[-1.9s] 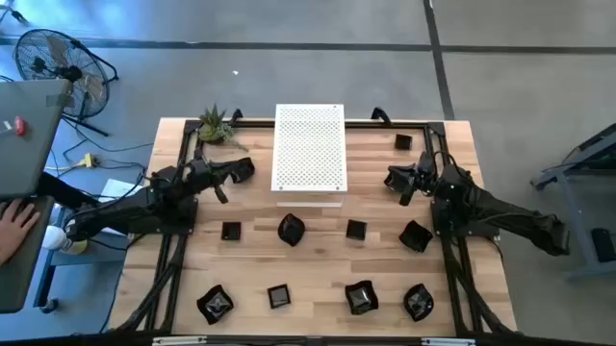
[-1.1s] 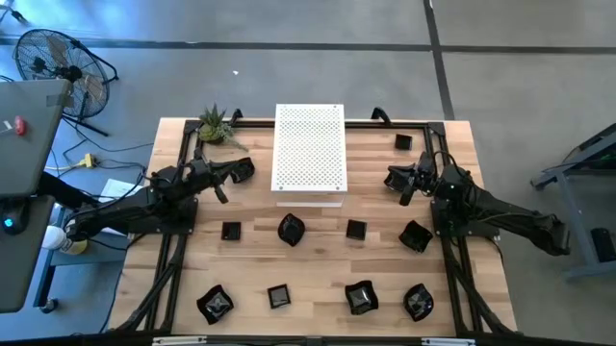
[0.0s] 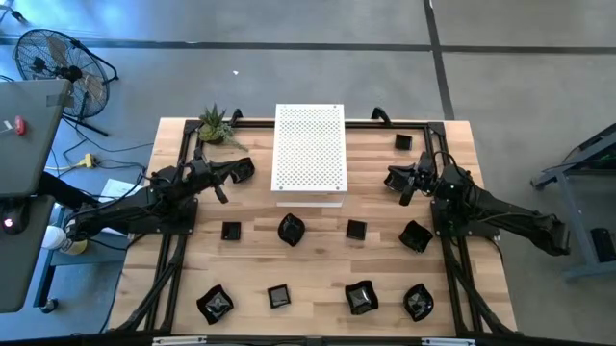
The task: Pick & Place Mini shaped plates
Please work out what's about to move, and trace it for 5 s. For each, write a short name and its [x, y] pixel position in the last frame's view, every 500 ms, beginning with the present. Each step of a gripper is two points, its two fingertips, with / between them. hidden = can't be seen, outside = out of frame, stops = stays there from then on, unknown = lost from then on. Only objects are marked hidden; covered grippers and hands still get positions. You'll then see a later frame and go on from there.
robot's right gripper: [388, 168]/[388, 168] [388, 168]/[388, 168] [388, 167]/[389, 166] [393, 156]/[394, 156] [400, 148]/[400, 148] [396, 189]/[398, 188] [401, 225]/[402, 220] [401, 232]/[400, 226] [406, 239]/[403, 234] [400, 234]/[397, 230] [405, 236]/[402, 232]

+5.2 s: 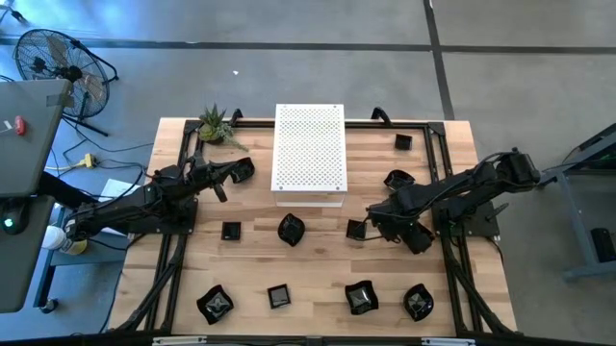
black wavy mini bowl: [417, 236] [401, 219] [384, 201] [344, 146] [316, 115] stops
robot's right gripper: [404, 234]/[403, 233] [396, 227]/[396, 226] [378, 194]/[378, 194] [340, 117]/[340, 117] [322, 98]/[322, 98] [319, 102]/[320, 101] [314, 96]/[316, 95] [332, 112]/[332, 112] [331, 123]/[331, 122] [330, 119]/[330, 119] [330, 110]/[330, 110]

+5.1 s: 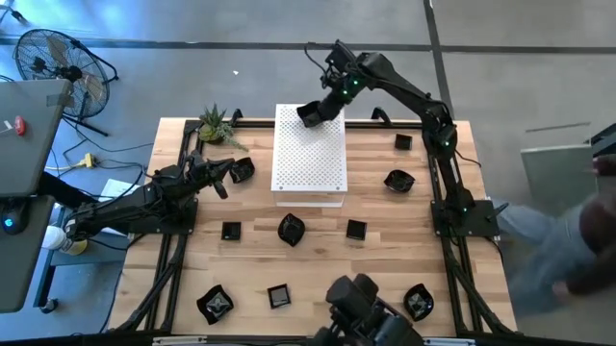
robot's right gripper: [329, 105]/[329, 105] [318, 100]/[318, 99] [315, 92]/[315, 92] [289, 104]/[289, 104] [279, 113]/[279, 113] [279, 122]/[279, 122] [337, 117]/[337, 117] [365, 170]/[365, 169] [367, 218]/[369, 213] [360, 225]/[362, 221] [359, 224]/[359, 224]

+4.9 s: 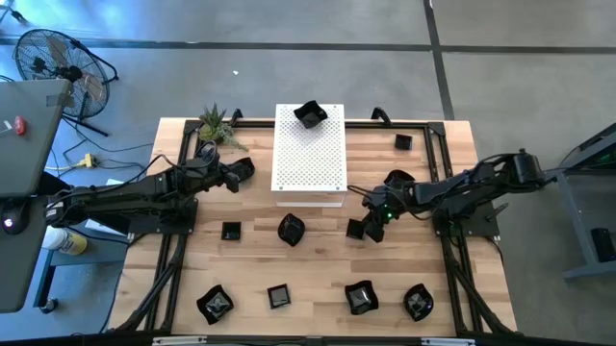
black square mini plate: [356, 230] [354, 229] [348, 192] [331, 170] [314, 147] [309, 142] stops
robot's left gripper: [243, 164]/[243, 164] [243, 164]/[243, 164] [243, 164]/[243, 164] [243, 164]/[243, 164] [243, 164]/[243, 164] [242, 166]/[242, 166] [241, 165]/[241, 165] [241, 165]/[241, 165] [242, 166]/[242, 166] [232, 165]/[232, 165] [225, 172]/[232, 170]
robot's right gripper: [359, 225]/[360, 224] [359, 226]/[359, 226] [353, 187]/[353, 187] [321, 141]/[321, 140] [315, 137]/[315, 136] [312, 135]/[312, 133] [310, 147]/[310, 146] [308, 148]/[308, 148] [307, 150]/[307, 150] [317, 129]/[317, 129] [323, 134]/[323, 133]

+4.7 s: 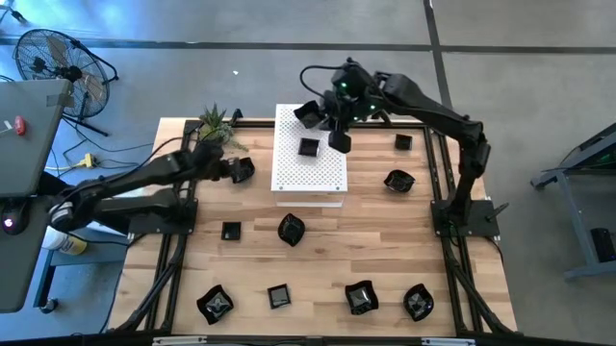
black wavy mini bowl: [242, 170] [242, 170] [242, 170] [244, 170] [244, 157] [250, 146] [288, 171] [302, 172] [308, 170] stops
robot's left gripper: [231, 169]/[233, 169] [226, 171]/[234, 168] [231, 172]/[237, 170] [233, 170]/[234, 170] [232, 152]/[232, 152] [244, 140]/[244, 140] [284, 164]/[284, 164] [293, 161]/[293, 161] [300, 160]/[300, 160] [302, 158]/[304, 160] [294, 143]/[294, 144]
robot's right gripper: [320, 129]/[320, 129] [322, 135]/[322, 135] [321, 134]/[321, 134] [321, 135]/[321, 135] [337, 128]/[337, 128] [357, 123]/[357, 123] [362, 128]/[362, 128] [363, 130]/[363, 130] [363, 130]/[363, 129] [362, 128]/[362, 128] [368, 125]/[368, 124]

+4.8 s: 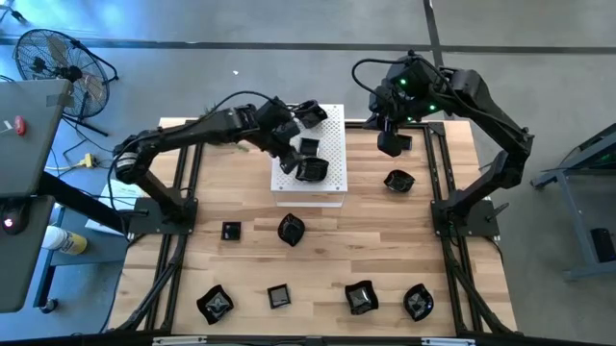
robot's left gripper: [298, 155]/[300, 158] [282, 144]/[282, 144] [264, 152]/[264, 152] stops
robot's right gripper: [363, 128]/[363, 128] [363, 124]/[363, 124] [334, 144]/[335, 143] [322, 157]/[324, 153] [323, 160]/[325, 156] [322, 165]/[323, 163] [321, 168]/[322, 166] [321, 167]/[322, 166] [317, 145]/[318, 144] [322, 139]/[322, 138] [317, 141]/[317, 141]

